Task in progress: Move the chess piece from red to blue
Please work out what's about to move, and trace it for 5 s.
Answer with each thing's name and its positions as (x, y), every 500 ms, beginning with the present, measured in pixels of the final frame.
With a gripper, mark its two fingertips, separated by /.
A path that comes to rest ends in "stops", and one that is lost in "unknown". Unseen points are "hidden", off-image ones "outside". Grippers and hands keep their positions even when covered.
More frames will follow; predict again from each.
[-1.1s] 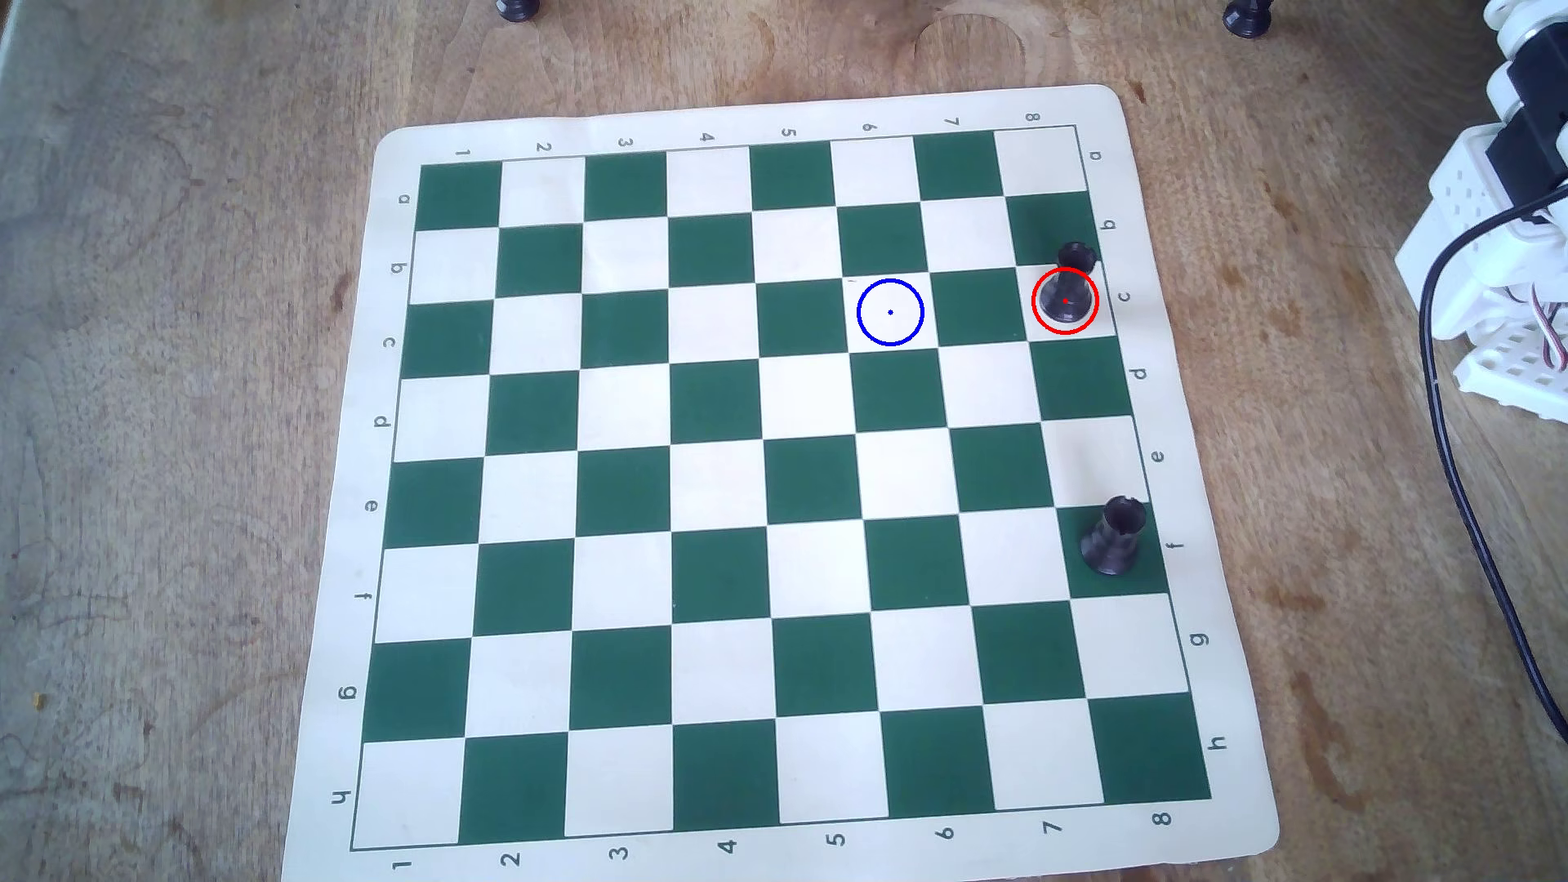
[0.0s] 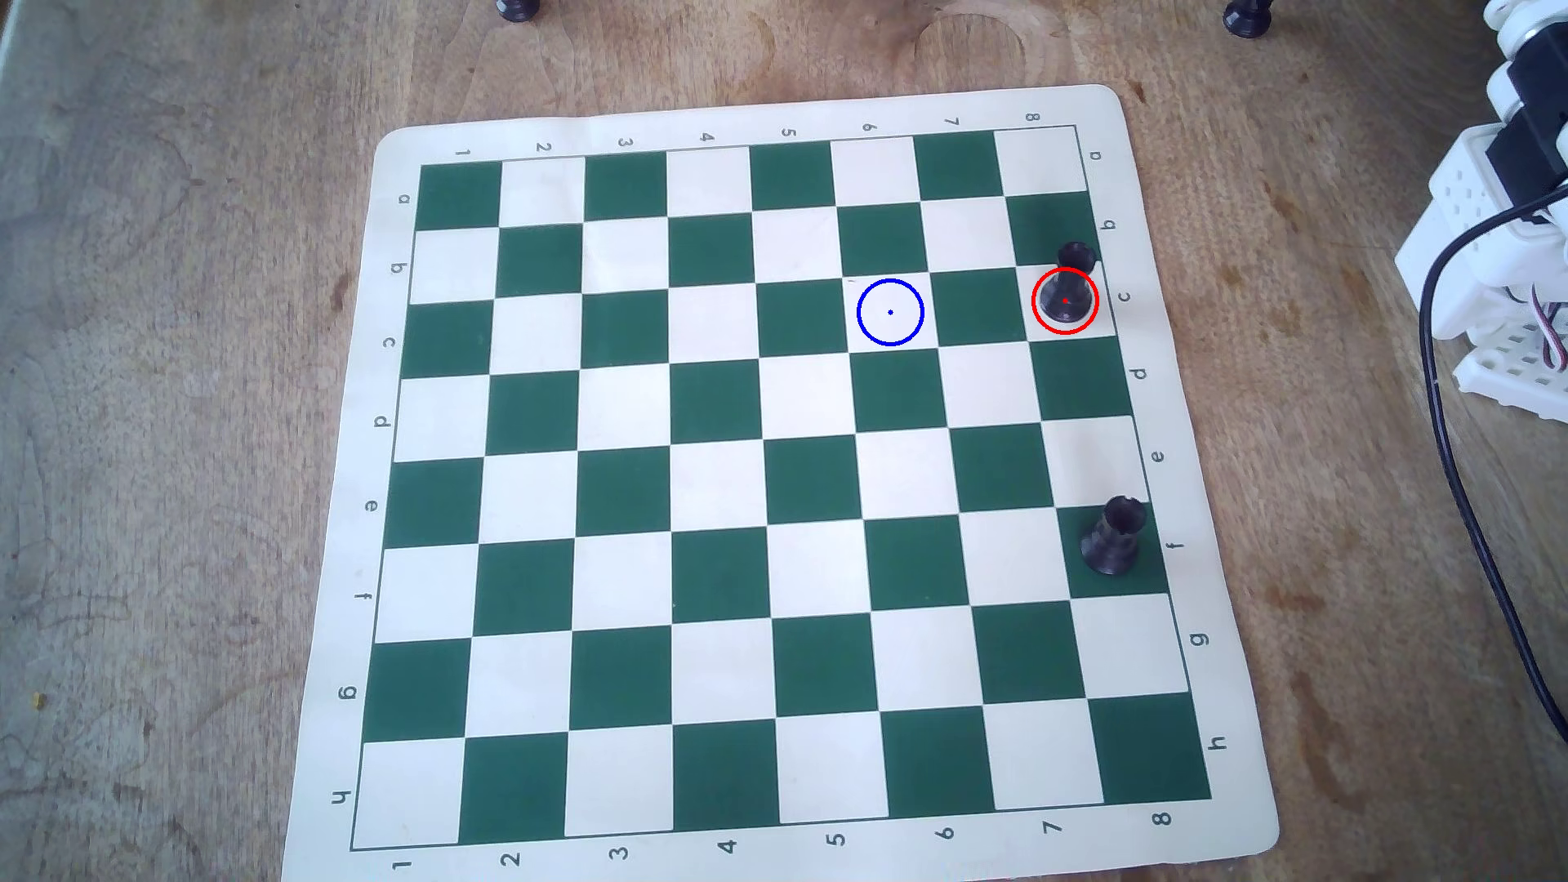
gripper: outside outside outside outside outside outside (1096, 118)/(1110, 28) (1074, 258)/(1082, 179) (1083, 232)/(1098, 160) (1115, 281)/(1127, 215) (1056, 278)/(1071, 222)

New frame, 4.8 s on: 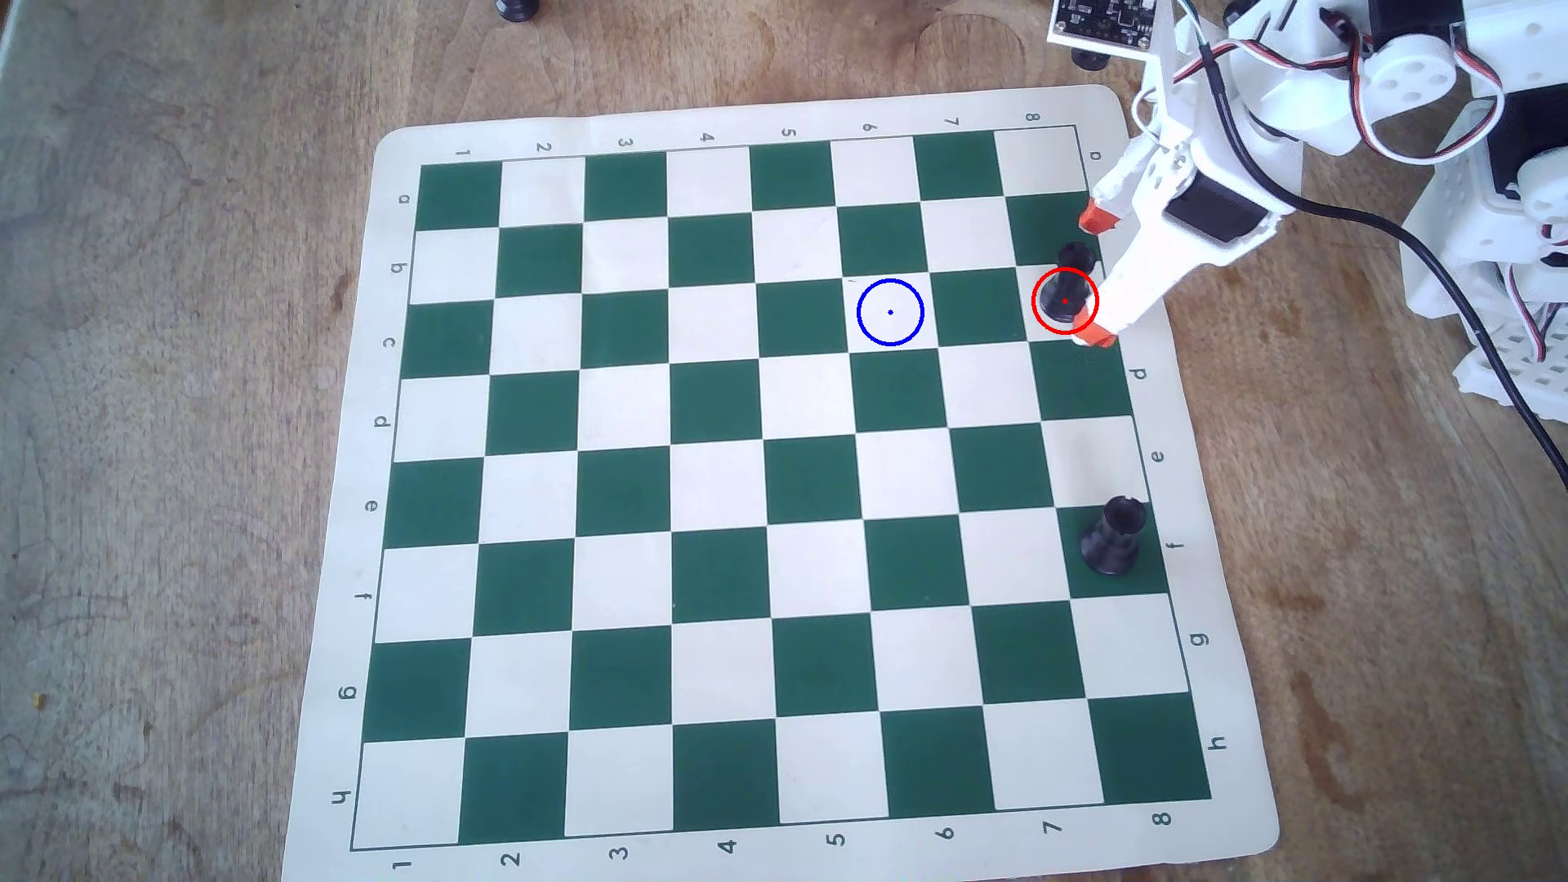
black chess rook: (1068, 282) (1068, 282) (1068, 282) (1068, 282) (1075, 274) (1081, 208) (943, 186) (926, 228) (909, 269) (897, 296) (891, 303)
gripper: (1063, 262)/(1078, 199) (1041, 278)/(1056, 228) (1029, 270)/(1041, 235) (1033, 280)/(1039, 259) (1040, 283)/(1044, 270) (1047, 216)/(1050, 205) (916, 191)/(920, 180) (864, 295)/(868, 284) (865, 304)/(869, 293) (858, 311)/(863, 300) (849, 313)/(855, 299)

